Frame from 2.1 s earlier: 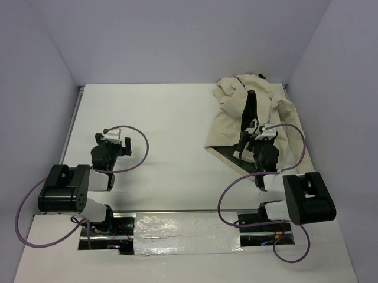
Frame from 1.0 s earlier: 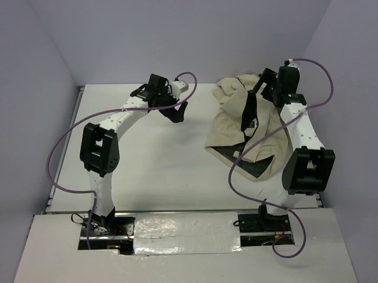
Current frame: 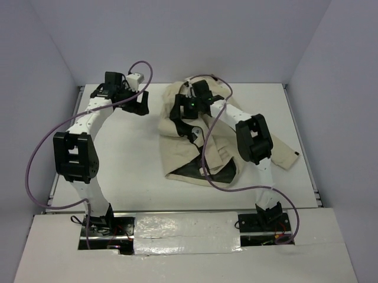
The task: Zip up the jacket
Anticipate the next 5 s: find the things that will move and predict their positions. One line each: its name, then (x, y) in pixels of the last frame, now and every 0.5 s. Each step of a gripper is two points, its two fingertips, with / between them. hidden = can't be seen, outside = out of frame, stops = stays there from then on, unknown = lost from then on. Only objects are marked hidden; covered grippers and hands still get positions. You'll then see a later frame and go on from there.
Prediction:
beige jacket with black lining: (210, 133) (201, 133) (200, 132) stops
robot's left gripper: (134, 107)/(149, 112) (132, 105)/(147, 110) (155, 128)/(164, 136) (155, 112)/(161, 116) (155, 102)/(164, 106) (155, 103)/(165, 107) (157, 83)/(171, 90) (146, 127)/(158, 131) (155, 148)/(165, 150) (156, 151)/(163, 152) (159, 152)/(159, 152)
robot's right gripper: (171, 117)/(182, 118) (185, 100)/(201, 99) (184, 142)/(186, 141) (178, 141)/(183, 140) (177, 143)/(187, 142) (178, 153)/(178, 152) (173, 143)/(173, 143) (164, 134)/(164, 134) (158, 146)/(158, 146) (157, 146)/(157, 146) (154, 144)/(162, 144)

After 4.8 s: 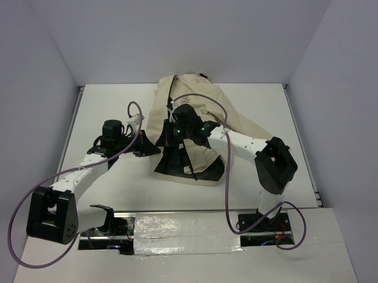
robot's left gripper: (160, 150)/(160, 150) (157, 156)/(157, 156) (155, 167)/(155, 167) (154, 169)/(154, 169) (150, 168)/(157, 170) (150, 156)/(158, 161) (156, 159)/(156, 160) (154, 163)/(157, 165) (156, 164)/(156, 164) (154, 165)/(154, 165) (153, 165)/(153, 165)
robot's right gripper: (156, 146)/(156, 146) (161, 143)/(168, 144) (151, 157)/(157, 159) (150, 152)/(158, 157) (153, 151)/(153, 151) (154, 147)/(154, 147) (152, 149)/(152, 149) (150, 146)/(150, 146) (149, 146)/(152, 146) (182, 147)/(192, 147) (189, 159)/(201, 158)

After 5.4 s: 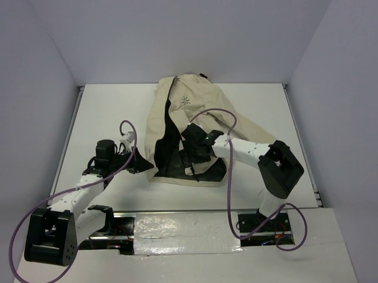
robot's left gripper: (153, 165)/(153, 165) (153, 165)/(153, 165) (153, 165)/(153, 165) (153, 165)/(153, 165) (153, 165)/(153, 165) (153, 164)/(153, 164) (153, 164)/(153, 164) (153, 165)/(153, 165) (155, 154)/(155, 154) (158, 149)/(158, 149) (159, 152)/(159, 152)
robot's right gripper: (190, 163)/(200, 161) (192, 163)/(204, 161) (195, 166)/(200, 165) (195, 165)/(195, 165) (189, 161)/(189, 161) (188, 168)/(190, 168) (189, 169)/(193, 169) (191, 168)/(191, 168) (177, 155)/(177, 155) (171, 150)/(171, 150) (170, 149)/(170, 149)

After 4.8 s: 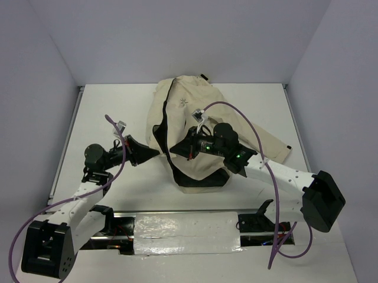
robot's left gripper: (159, 151)/(159, 151) (159, 152)/(159, 152) (161, 153)/(161, 153) (161, 153)/(161, 153) (162, 154)/(162, 154) (162, 155)/(162, 155) (161, 156)/(162, 157) (159, 158)/(159, 158) (158, 162)/(158, 162) (158, 170)/(158, 170) (158, 169)/(158, 169)
robot's right gripper: (170, 149)/(170, 149) (170, 149)/(170, 149) (170, 150)/(170, 150) (169, 149)/(169, 149) (167, 147)/(167, 147) (164, 145)/(164, 145) (163, 146)/(163, 146) (163, 146)/(163, 146) (157, 150)/(163, 149) (166, 157)/(173, 154) (164, 179)/(168, 177)

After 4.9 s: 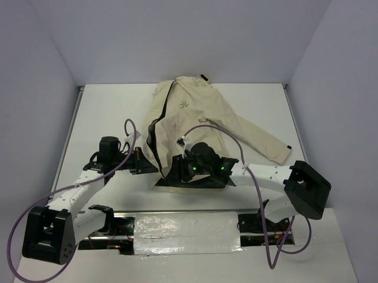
robot's right gripper: (164, 180)/(170, 178) (169, 173)/(169, 173) (160, 177)/(160, 177) (157, 175)/(157, 175) (155, 175)/(155, 175) (152, 171)/(152, 171) (145, 152)/(145, 152) (153, 140)/(154, 138) (152, 158)/(155, 153) (151, 158)/(152, 156) (151, 155)/(151, 155)

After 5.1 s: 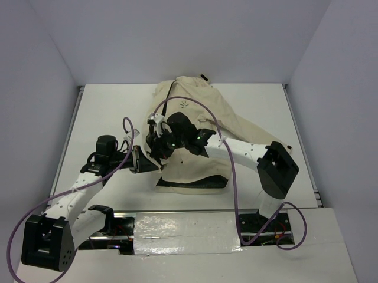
robot's left gripper: (158, 167)/(158, 167) (154, 160)/(154, 160) (152, 160)/(155, 161) (152, 161)/(156, 160) (154, 162)/(154, 162) (149, 161)/(149, 161) (147, 160)/(147, 160) (145, 162)/(152, 163) (120, 129)/(137, 132) (141, 126)/(151, 127) (159, 123)/(159, 123)
robot's right gripper: (151, 155)/(151, 155) (152, 143)/(152, 143) (152, 145)/(152, 145) (149, 147)/(149, 147) (144, 151)/(144, 151) (140, 146)/(140, 146) (139, 145)/(139, 145) (155, 124)/(162, 119) (193, 119)/(203, 118) (205, 134)/(212, 134) (204, 154)/(207, 155)

